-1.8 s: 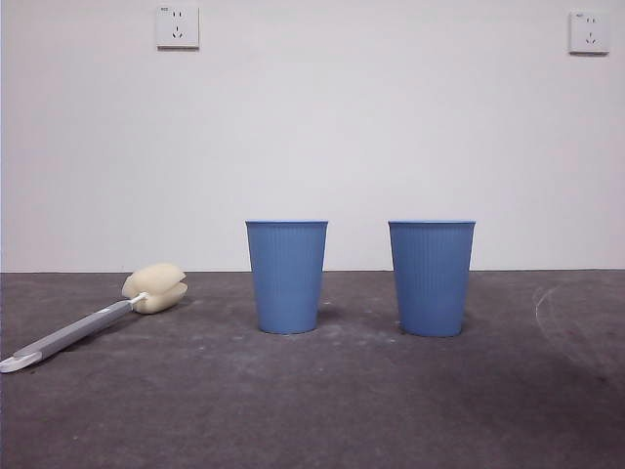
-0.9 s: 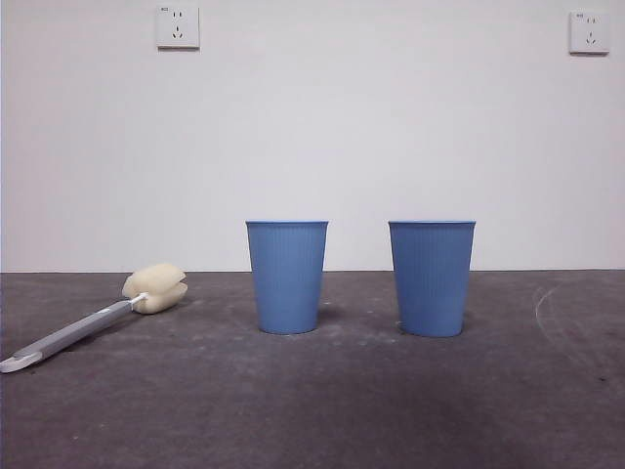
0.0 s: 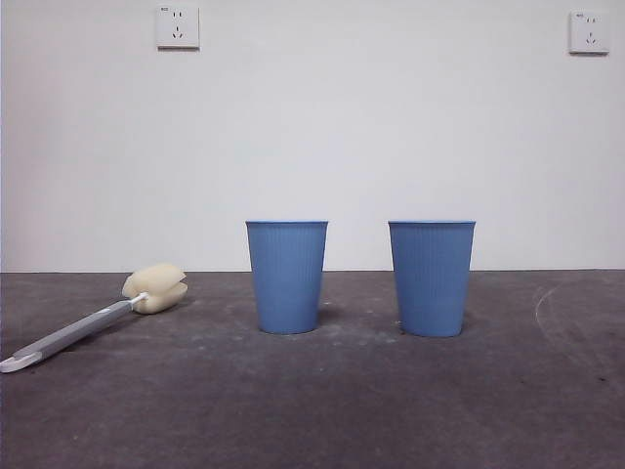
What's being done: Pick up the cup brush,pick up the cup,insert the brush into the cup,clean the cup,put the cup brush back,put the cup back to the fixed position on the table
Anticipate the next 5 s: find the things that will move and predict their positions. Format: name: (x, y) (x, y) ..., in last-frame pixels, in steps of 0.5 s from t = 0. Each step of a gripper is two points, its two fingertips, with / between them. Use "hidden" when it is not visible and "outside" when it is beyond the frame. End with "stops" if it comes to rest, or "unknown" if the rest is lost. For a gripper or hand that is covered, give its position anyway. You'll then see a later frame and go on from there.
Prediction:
sponge cup brush with grey handle: (106, 315) (106, 315) (106, 315) (106, 315) (112, 304) (115, 180) (117, 72) (117, 81) (117, 79) (117, 80) (114, 88)
left gripper: outside (59, 168)/(0, 169) (100, 332)/(10, 330) (74, 359)/(13, 347) (50, 347)/(25, 340) (35, 212)/(13, 216) (21, 94)/(2, 107) outside outside outside outside
right gripper: outside outside outside outside outside outside (509, 121)/(576, 156) (436, 229)/(511, 233) (418, 272)/(492, 271) (405, 289)/(473, 287) (398, 302)/(462, 298)

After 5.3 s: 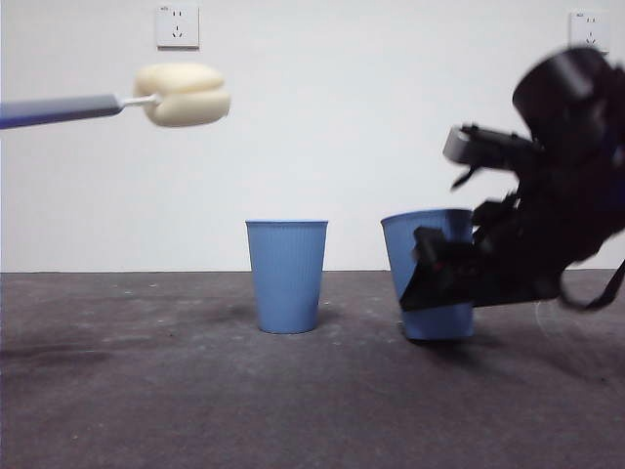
sponge cup brush with grey handle: (106, 106) (150, 150) (197, 224) (237, 257) (275, 275) (194, 257) (150, 248) (196, 263) (229, 276) (160, 252) (91, 221)
blue ribbed plastic cup: (432, 274) (529, 245) (535, 247) (518, 289) (452, 297) (426, 295) (412, 290) (403, 288) (387, 284) (353, 280) (359, 280)
left gripper: outside outside outside outside (50, 267)/(74, 252) outside outside outside (14, 283)/(41, 269) outside outside
right gripper: (402, 306)/(469, 297) (554, 298)/(589, 271) (596, 309)/(607, 281) (590, 353)/(589, 322) (518, 357)/(517, 327) (488, 355)/(489, 326) (472, 350)/(474, 321) (463, 346)/(465, 319) (446, 343)/(449, 316) (412, 343)/(418, 316) (418, 342)/(425, 315)

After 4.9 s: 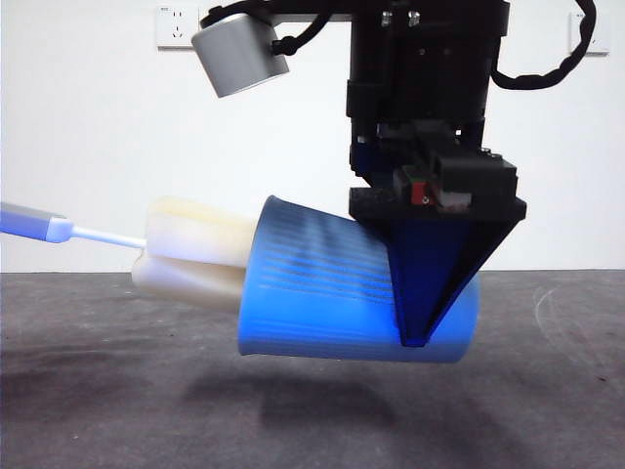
sponge cup brush with grey handle: (93, 234) (83, 171) (64, 147) (78, 64) (88, 192) (93, 309) stops
blue ribbed plastic cup: (355, 283) (374, 267) (354, 164) (359, 26) hidden hidden hidden (471, 8) (489, 145) (439, 238) (428, 272)
left gripper: outside outside outside outside (27, 212)/(6, 210) (52, 337)/(24, 330) (66, 339)/(4, 334) (70, 187)/(0, 188) (46, 51)/(0, 57) (42, 58)/(0, 64) (42, 59)/(0, 65)
right gripper: (414, 345)/(421, 318) (434, 327)/(440, 301) (395, 222)/(425, 197) (358, 65)/(434, 44) outside outside outside (428, 19)/(515, 15) (452, 186)/(530, 185) (409, 269)/(474, 268) (398, 302)/(461, 298)

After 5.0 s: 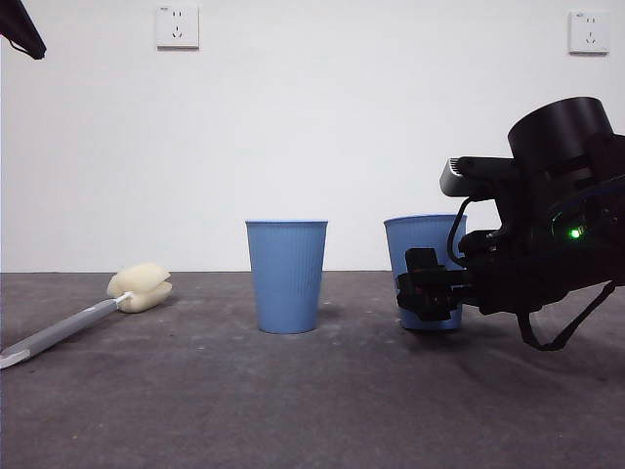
left gripper: (42, 59)/(0, 64) (45, 73)/(0, 79) (39, 81)/(0, 87) (22, 96)/(0, 101) (8, 103)/(0, 108) (3, 107)/(0, 112) outside outside outside outside outside
right gripper: (398, 302)/(461, 298) (400, 307)/(464, 303) (424, 301)/(496, 304) (517, 206)/(571, 231) (615, 110)/(623, 140) (622, 115)/(623, 145) outside outside outside outside outside

